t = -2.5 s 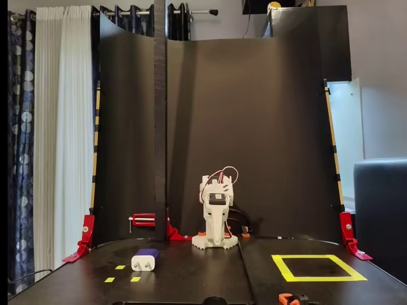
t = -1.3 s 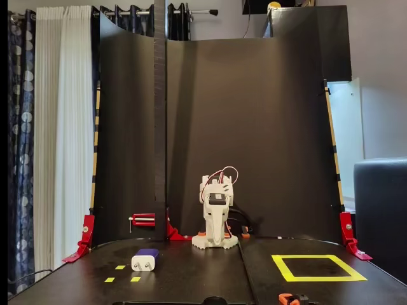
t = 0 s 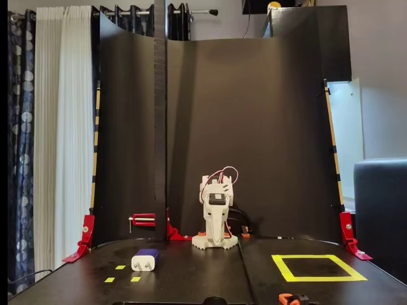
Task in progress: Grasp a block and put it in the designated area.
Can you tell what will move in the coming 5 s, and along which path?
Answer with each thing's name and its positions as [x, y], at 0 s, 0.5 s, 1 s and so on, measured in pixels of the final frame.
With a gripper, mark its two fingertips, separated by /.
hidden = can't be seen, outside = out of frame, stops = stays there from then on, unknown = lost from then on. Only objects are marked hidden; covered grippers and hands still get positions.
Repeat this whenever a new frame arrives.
gripper: [219, 246]/[219, 246] [210, 234]/[210, 234] [195, 211]/[195, 211] [184, 217]/[184, 217] [163, 219]/[163, 219] [142, 231]/[142, 231] [134, 237]/[134, 237] [130, 241]/[148, 243] [130, 242]/[162, 245] [133, 254]/[166, 257] [135, 263]/[168, 265]

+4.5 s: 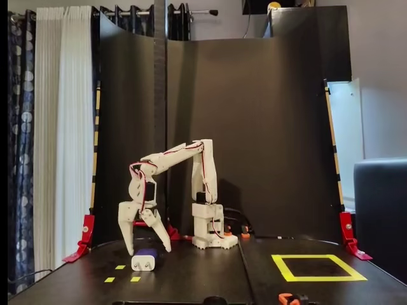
blue and white plug charger: [145, 260] [145, 260] [145, 260] [152, 252] [158, 245] [177, 242] [214, 241] [256, 238] [288, 240] [303, 245] [307, 252]
gripper: [133, 254]/[166, 257] [135, 263]/[168, 265] [135, 266]/[156, 268] [137, 263]/[158, 265] [149, 250]/[170, 251] [165, 250]/[187, 252] [202, 249]/[226, 250] [249, 247]/[272, 247] [278, 248]/[301, 247] [292, 251]/[314, 250] [295, 261]/[317, 260]

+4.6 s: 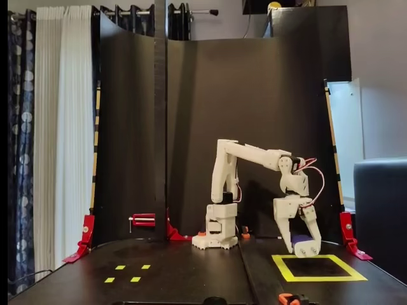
blue and white plug charger: [305, 247] [308, 254] [310, 260] stops
gripper: [293, 253]/[315, 252] [295, 263]/[317, 262] [296, 269]/[318, 268] [298, 268]/[328, 268] [297, 265]/[333, 265] [298, 241]/[333, 237] [298, 232]/[330, 225] [298, 231]/[299, 231] [285, 218]/[285, 218] [243, 185]/[243, 185] [218, 173]/[218, 173]

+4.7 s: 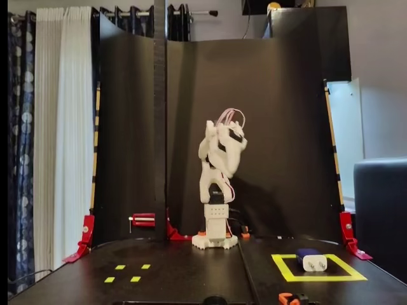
gripper: [230, 176]/[230, 176] [215, 179]/[215, 178] [216, 199]/[216, 199] [216, 226]/[216, 226] [217, 233]/[217, 233] [217, 246]/[217, 246] stops

